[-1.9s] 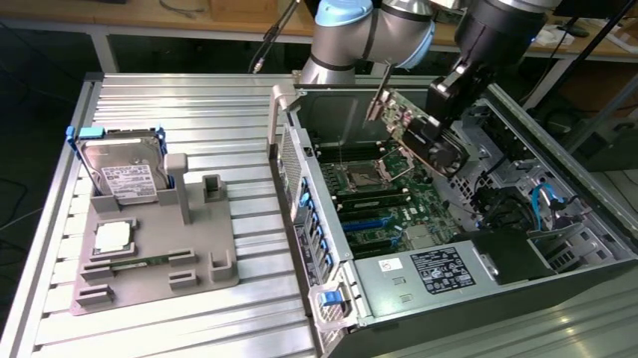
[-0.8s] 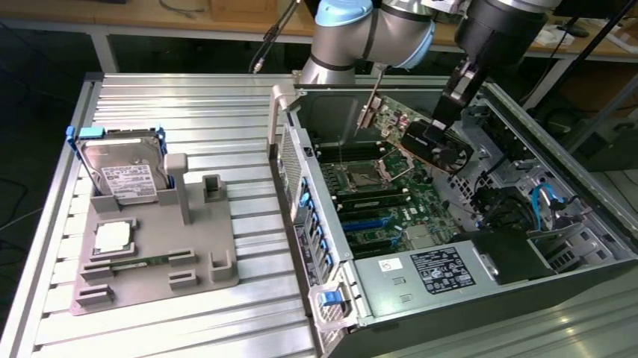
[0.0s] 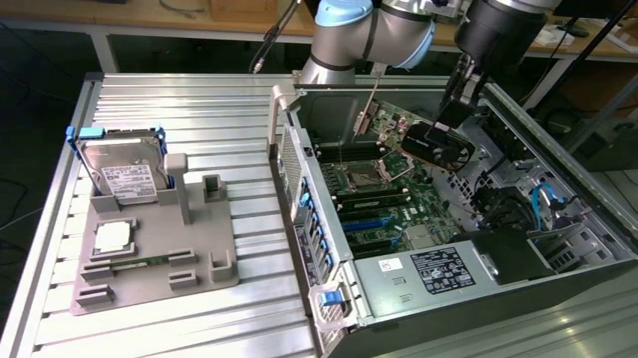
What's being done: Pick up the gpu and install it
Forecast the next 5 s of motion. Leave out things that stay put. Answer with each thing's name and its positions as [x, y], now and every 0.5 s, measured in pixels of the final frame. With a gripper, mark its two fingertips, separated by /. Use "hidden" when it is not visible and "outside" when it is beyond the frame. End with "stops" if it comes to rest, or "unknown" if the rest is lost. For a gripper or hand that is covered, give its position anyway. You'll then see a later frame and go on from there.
graphics card: [418, 135] [417, 136] [417, 138] [416, 140] [415, 141] [414, 142] [414, 143] [414, 145] [414, 147] stops

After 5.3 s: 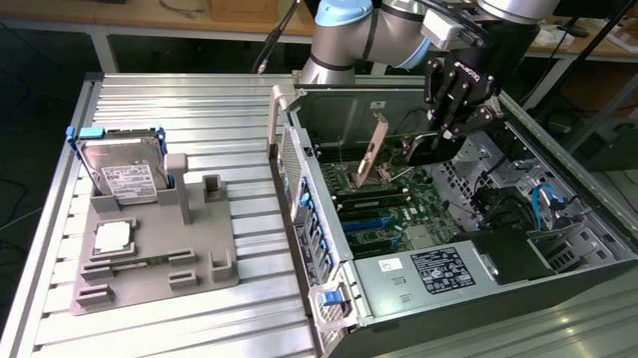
graphics card: [413, 150] [411, 151] [409, 153] [407, 155] [403, 158] [400, 160] [397, 163] [393, 166] [390, 168] [388, 170] [387, 173]
gripper: [430, 137]/[436, 145] [429, 138]/[435, 147] [428, 141]/[433, 149] [425, 145]/[430, 153] [421, 149]/[426, 158] [417, 152]/[422, 160] [416, 153]/[421, 161] [410, 154]/[415, 163] [407, 156]/[412, 164] [405, 158]/[410, 167] [404, 161]/[408, 169]

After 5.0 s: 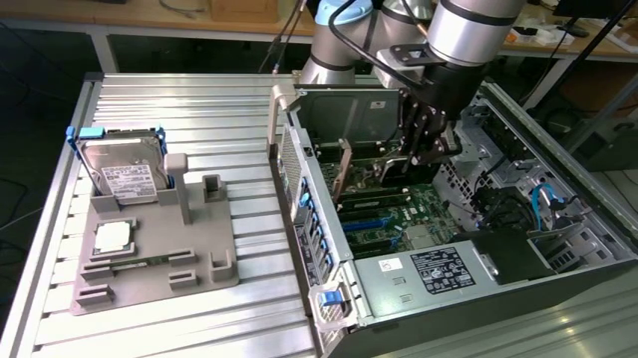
graphics card: [387, 173] [386, 176] [384, 178] [384, 181] [383, 184] [382, 186] [381, 189] [380, 191] [378, 194] [377, 197] [375, 199]
gripper: [404, 161]/[408, 169] [402, 164]/[407, 172] [401, 167]/[406, 175] [401, 170]/[405, 179] [400, 174]/[404, 182] [398, 176]/[403, 185] [397, 179]/[401, 187] [396, 181]/[400, 189] [394, 183]/[399, 192] [393, 186]/[397, 194] [392, 188]/[396, 197]

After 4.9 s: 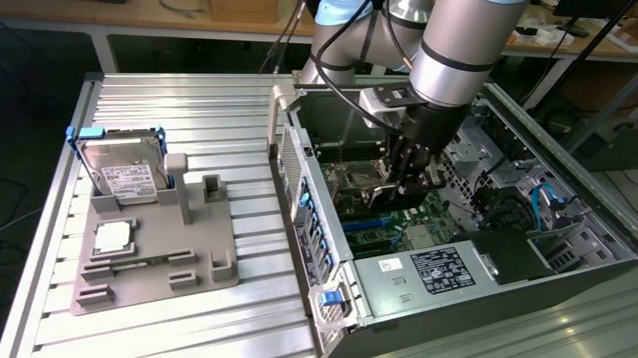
gripper: [392, 187]/[396, 196] [390, 189]/[394, 198] [387, 191]/[391, 200] [385, 192]/[389, 201] [385, 194]/[389, 203] [385, 195]/[389, 204] [385, 196]/[389, 204] [384, 197]/[388, 205] [382, 197]/[386, 206] stops

